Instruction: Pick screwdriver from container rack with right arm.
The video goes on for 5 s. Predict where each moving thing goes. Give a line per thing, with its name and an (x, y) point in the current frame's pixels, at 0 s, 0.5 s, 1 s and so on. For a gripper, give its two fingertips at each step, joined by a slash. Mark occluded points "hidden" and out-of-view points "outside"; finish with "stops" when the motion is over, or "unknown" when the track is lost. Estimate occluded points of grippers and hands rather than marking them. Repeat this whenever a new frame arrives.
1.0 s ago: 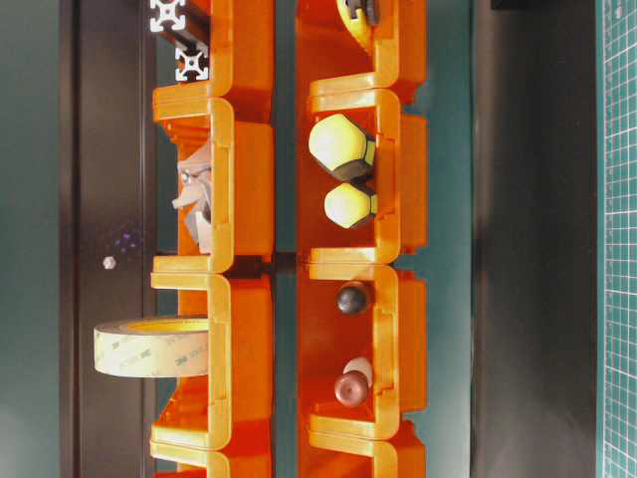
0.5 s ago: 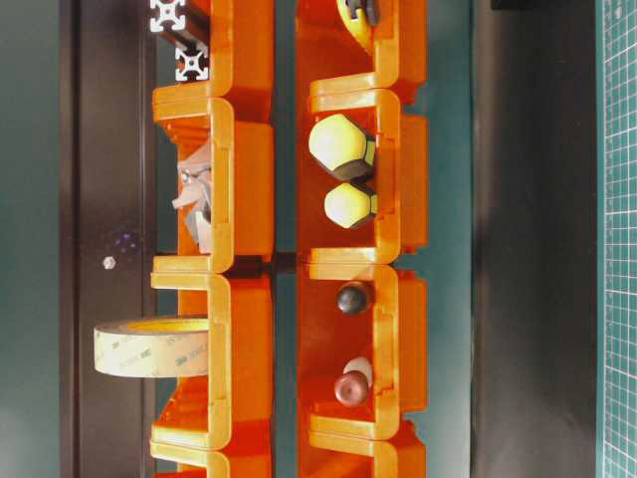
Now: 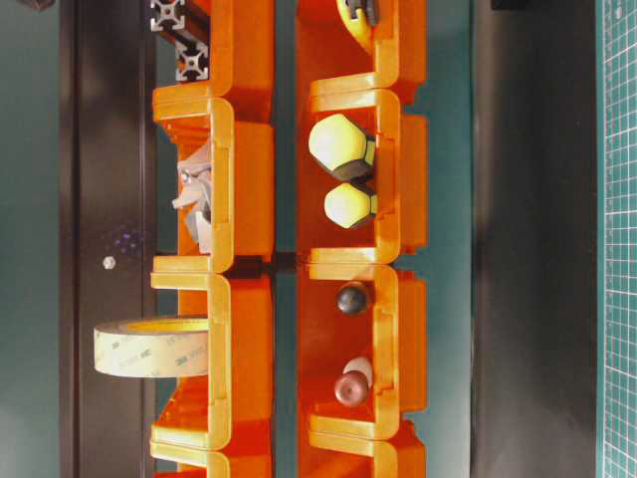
large yellow and black screwdriver: (343, 148) (343, 148) (343, 148) (343, 148) (343, 148) (343, 148) (340, 146) (331, 118) (322, 60) (301, 54) (283, 75)
black robot gripper: (0, 2)/(44, 8) (64, 22)/(137, 43) (165, 5)/(241, 23) (213, 80)/(321, 64) (258, 133)/(371, 124) (282, 149)/(393, 148) (297, 151)/(375, 150) (288, 114)/(346, 116) (260, 35)/(320, 36) outside outside

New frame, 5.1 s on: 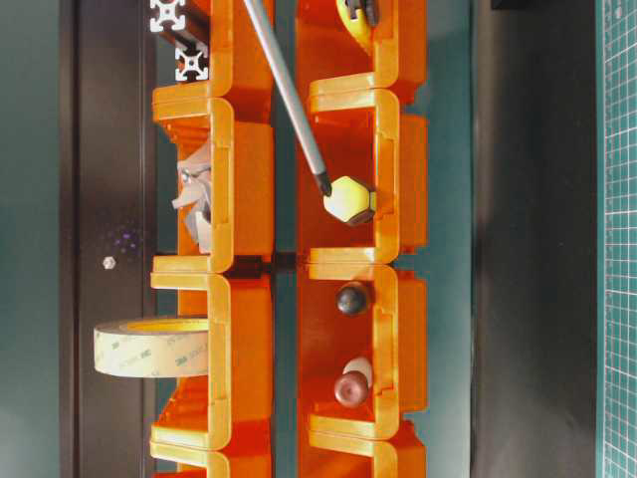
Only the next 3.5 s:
large yellow and black screwdriver: (282, 78) (436, 65) (508, 179) hidden hidden hidden hidden hidden
black robot gripper: outside outside (451, 128)/(530, 116) (500, 141)/(566, 127) (548, 154)/(601, 138) (597, 167)/(635, 149) (503, 113)/(615, 112) (439, 60)/(545, 59)

